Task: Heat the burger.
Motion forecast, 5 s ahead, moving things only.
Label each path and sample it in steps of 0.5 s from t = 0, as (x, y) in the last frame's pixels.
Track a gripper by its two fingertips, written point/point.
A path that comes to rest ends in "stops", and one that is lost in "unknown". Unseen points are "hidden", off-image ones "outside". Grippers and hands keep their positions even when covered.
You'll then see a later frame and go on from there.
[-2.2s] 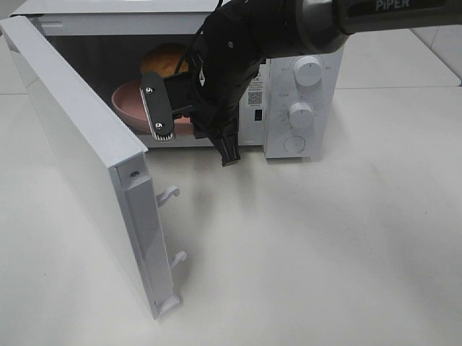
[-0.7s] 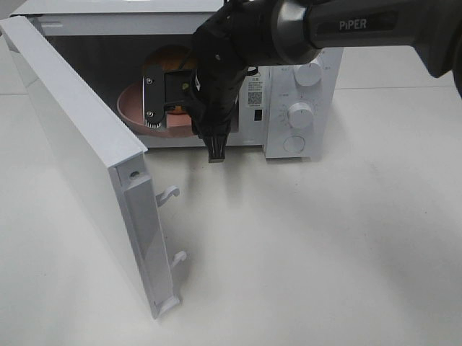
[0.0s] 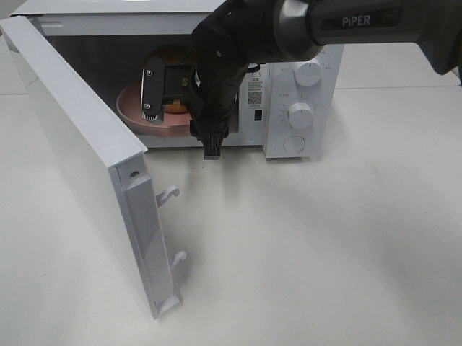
right gripper: (193, 108)/(195, 132) (206, 112)/(207, 139) (222, 118)/(222, 147) (250, 133)/(247, 160) (279, 148)/(273, 173) (354, 142)/(346, 175) outside outside outside outside outside

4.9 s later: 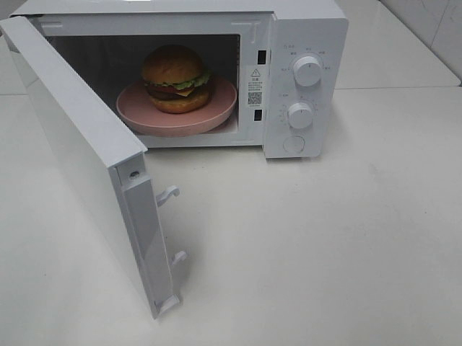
left gripper: outside outside outside outside outside outside outside outside outside (7, 126)/(11, 135) (31, 121)/(35, 130)

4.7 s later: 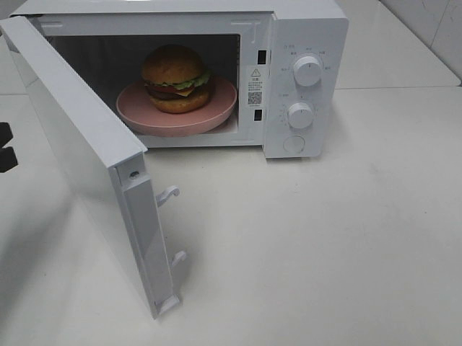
white microwave door: (90, 157) (101, 152) (149, 103) (149, 94) (147, 90) stops
left gripper: (7, 126)/(11, 135) (48, 118)/(51, 126) (106, 105)/(110, 114) (154, 94)/(158, 100) (197, 90)/(203, 95) (246, 77)/(253, 81) (274, 89)/(283, 93) (312, 92)/(328, 97) (242, 161)/(255, 172) (130, 101)/(141, 110) outside

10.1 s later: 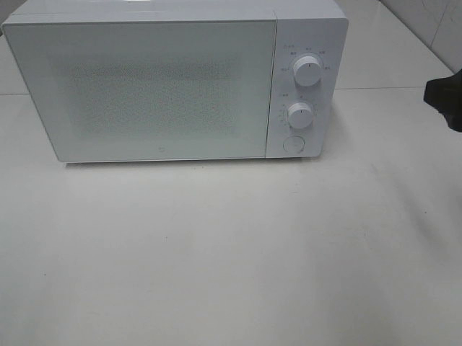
right gripper: (426, 95)/(432, 84) (408, 99)/(428, 95) (388, 106)/(417, 111) (346, 122)/(396, 130) (301, 112)/(343, 118) (280, 113)/(326, 116) (272, 112)/(322, 113) (273, 111)/(321, 112) (270, 116)/(319, 116) (273, 116)/(318, 116) (278, 113)/(316, 114)

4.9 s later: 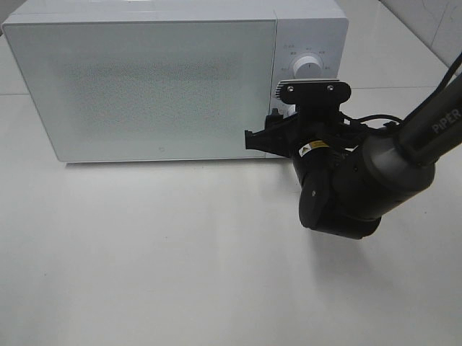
right gripper: (276, 113)/(318, 114) (288, 112)/(311, 116) (291, 109)/(308, 120) (294, 107)/(305, 124) (297, 105)/(302, 126) (299, 105)/(300, 126) (301, 105)/(298, 126) (296, 101)/(293, 130) (283, 94)/(286, 138) (270, 86)/(279, 147) (265, 107)/(294, 140)

